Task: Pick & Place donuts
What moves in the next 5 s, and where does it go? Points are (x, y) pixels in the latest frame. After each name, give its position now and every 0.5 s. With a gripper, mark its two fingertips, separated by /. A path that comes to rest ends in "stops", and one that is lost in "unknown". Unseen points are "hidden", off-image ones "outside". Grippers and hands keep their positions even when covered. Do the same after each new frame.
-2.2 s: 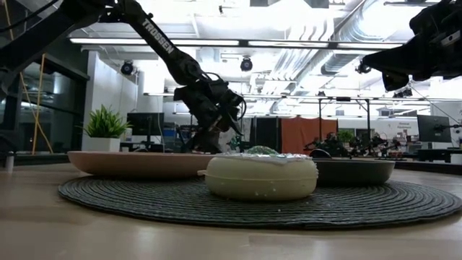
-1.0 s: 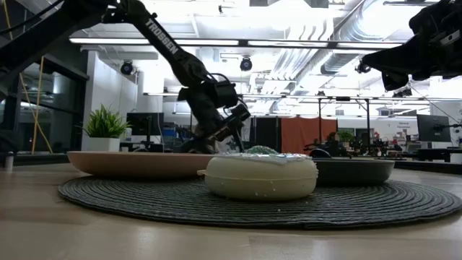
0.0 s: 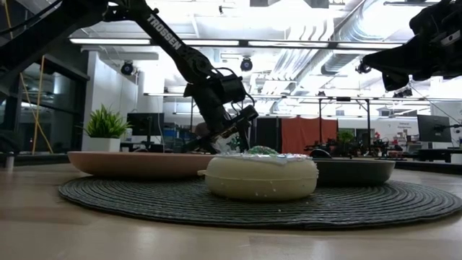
pale pink frosted donut: hidden hidden hidden hidden hidden hidden hidden (270, 153) (283, 124) (297, 117) (294, 138)
robot's left gripper: (226, 171)/(248, 160) (227, 171)/(249, 161) (234, 170)/(256, 157) (238, 170)/(260, 157) (242, 169)/(256, 160) (246, 167)/(255, 161) (249, 165)/(254, 161) (261, 156)/(265, 153) (275, 128)/(279, 123) (286, 122)/(290, 116) (274, 146)/(279, 142)

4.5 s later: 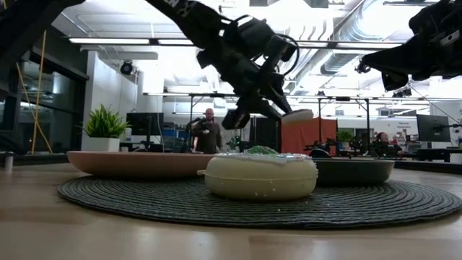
pale pink frosted donut: (297, 117) (294, 138) (291, 155) (289, 161) stops
robot's left gripper: (286, 122)/(290, 116) (274, 146)/(279, 142) (275, 151)/(288, 140) (290, 123)/(302, 111) (254, 131)/(265, 124) (261, 142)/(274, 132) (244, 150)/(264, 137) (242, 155)/(263, 142) (241, 145)/(262, 133) (237, 138)/(254, 119) (234, 152)/(254, 135)

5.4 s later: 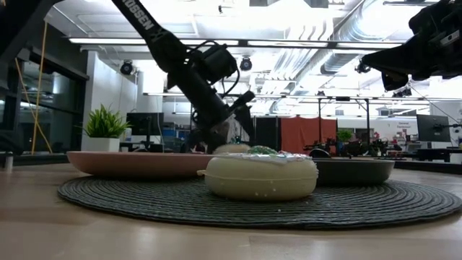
robot's left gripper: (235, 159)/(254, 141) (236, 160)/(252, 142) (245, 158)/(262, 140) (257, 162)/(274, 145) (247, 166)/(265, 150) (247, 166)/(264, 150) (248, 164)/(263, 148) (267, 167)/(282, 149) (267, 169)/(282, 152) (262, 168)/(275, 151) (261, 168)/(274, 152)

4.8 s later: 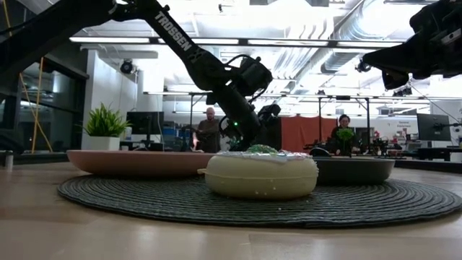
dark frosted donut with sprinkles: hidden hidden hidden hidden hidden (301, 129) (323, 105) (323, 109) (311, 133) (298, 157) (298, 157)
robot's left gripper: (261, 168)/(274, 151) (262, 168)/(271, 155) (263, 167)/(269, 159) (264, 165)/(268, 160) (275, 159)/(279, 155) (293, 132)/(297, 127) (310, 112)/(314, 104) (308, 114)/(312, 105) (294, 128)/(299, 119) (283, 138)/(290, 126) (283, 113)/(289, 101)

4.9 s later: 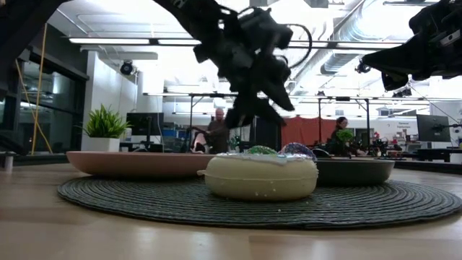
robot's left gripper: (282, 123)/(289, 111) (291, 96)/(297, 85) (292, 109)/(297, 101) (293, 125)/(307, 106) (294, 141)/(313, 123) (301, 153)/(321, 135) (299, 168)/(320, 151) (300, 167)/(322, 150) (304, 166)/(326, 148) (308, 169)/(330, 151) (312, 171)/(334, 153)

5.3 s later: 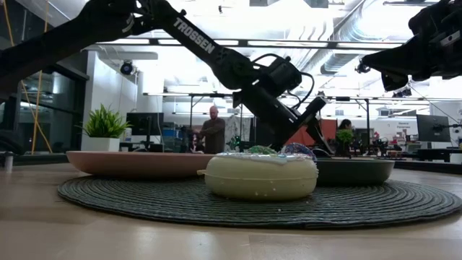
bright pink frosted donut: hidden hidden hidden hidden hidden hidden hidden hidden (339, 155) (329, 137) (318, 119)
robot's left gripper: (313, 171)/(331, 156) (315, 169)/(327, 160) (318, 167)/(325, 162) (322, 163)/(329, 157) (322, 163)/(329, 157) (322, 163)/(329, 157) (322, 163)/(329, 157) (326, 160)/(327, 159) (328, 154)/(329, 153) (330, 118)/(330, 118) (302, 124)/(302, 124)

